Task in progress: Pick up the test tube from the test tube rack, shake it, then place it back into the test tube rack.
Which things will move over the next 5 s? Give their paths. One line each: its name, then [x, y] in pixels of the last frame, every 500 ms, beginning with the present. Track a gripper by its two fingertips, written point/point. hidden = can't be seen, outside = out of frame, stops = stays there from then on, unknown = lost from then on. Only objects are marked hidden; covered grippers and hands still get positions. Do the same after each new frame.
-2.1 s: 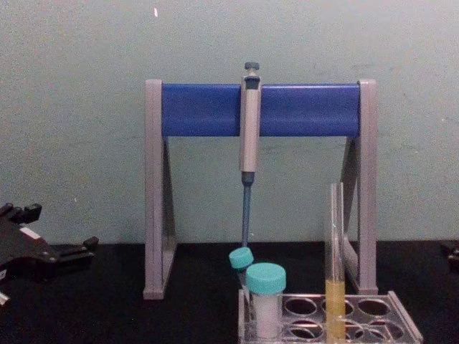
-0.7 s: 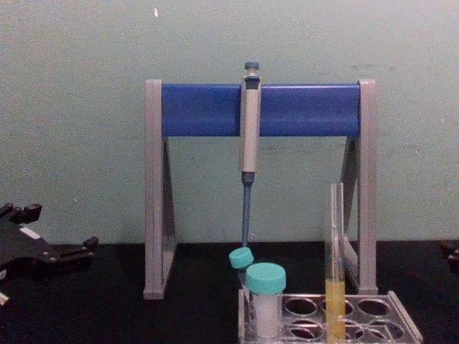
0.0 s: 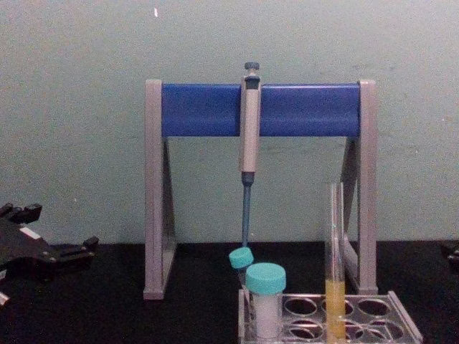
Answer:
robot's right gripper: [446, 246]/outside [442, 247]/outside [415, 248]/outside [379, 247]/[424, 225] [342, 244]/[383, 224] [319, 246]/[356, 232] [307, 244]/[343, 231] [304, 244]/[340, 231] [309, 241]/[336, 232] [320, 238]/[330, 235] [321, 238]/[329, 235]

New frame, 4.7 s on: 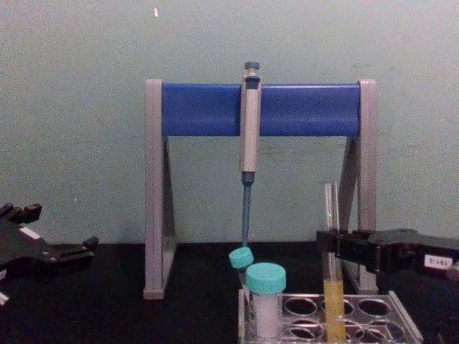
glass test tube with yellow liquid: [333, 268] [334, 263] [338, 252] [345, 211] [341, 177] [344, 174] [365, 185] [347, 184] [331, 173] [337, 168] [363, 171]
robot's right gripper: [321, 238]/[329, 235] [321, 238]/[329, 235] [327, 223]/[336, 218] [341, 172]/[350, 167] [332, 143]/[342, 138] [337, 143]/[347, 139] [373, 150]/[383, 146] [336, 155]/[345, 150] [319, 141]/[329, 138] [331, 137]/[342, 134] [357, 140]/[368, 137]

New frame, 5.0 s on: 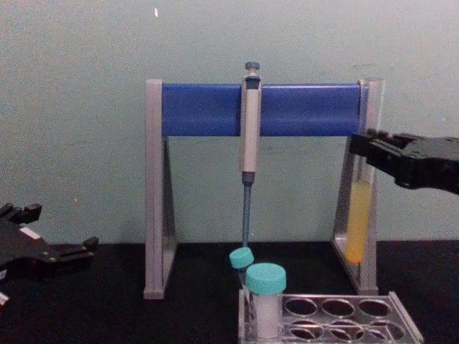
glass test tube with yellow liquid: [363, 171] [365, 187] [343, 186] [328, 174] [338, 169] [358, 170] [378, 183] [364, 179] [340, 170] [336, 163] [349, 162]
robot's right gripper: [357, 140]/[368, 137] [370, 154]/[381, 150] [333, 152]/[344, 148] [315, 140]/[326, 137] [333, 138]/[344, 135] [352, 138]/[363, 135] [375, 149]/[386, 146] [350, 153]/[361, 150] [316, 140]/[326, 137] [330, 132]/[341, 129] [342, 132]/[353, 129]

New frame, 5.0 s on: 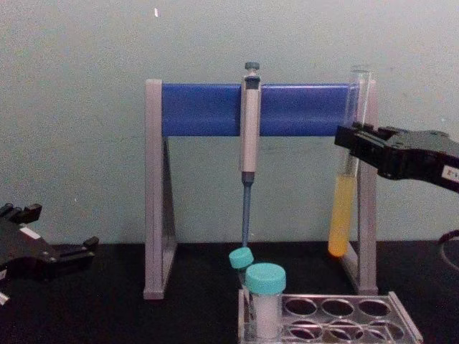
glass test tube with yellow liquid: [349, 162] [348, 161] [349, 174] [350, 187] [350, 201] [346, 220] [343, 240] [343, 254] [343, 267] [341, 270] [336, 269]
robot's right gripper: [342, 132]/[353, 129] [342, 132]/[353, 129] [344, 135]/[354, 132] [345, 144]/[356, 141] [342, 170]/[352, 167] [340, 184]/[350, 180] [335, 209]/[345, 204] [337, 227]/[347, 222] [335, 242]/[346, 237] [333, 246]/[344, 241] [328, 248]/[346, 240]

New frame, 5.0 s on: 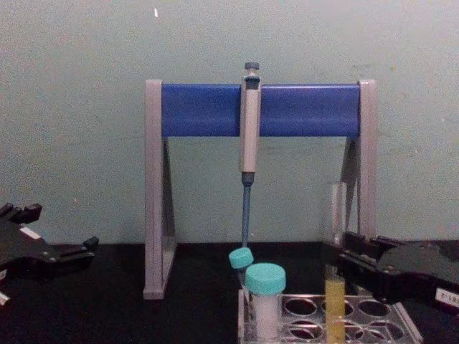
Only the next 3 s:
robot's right gripper: [328, 248]/[346, 240] [317, 253]/[355, 235] [314, 254]/[359, 233] [360, 233]/[409, 214] [428, 259]/outside [430, 306]/outside [425, 313]/outside

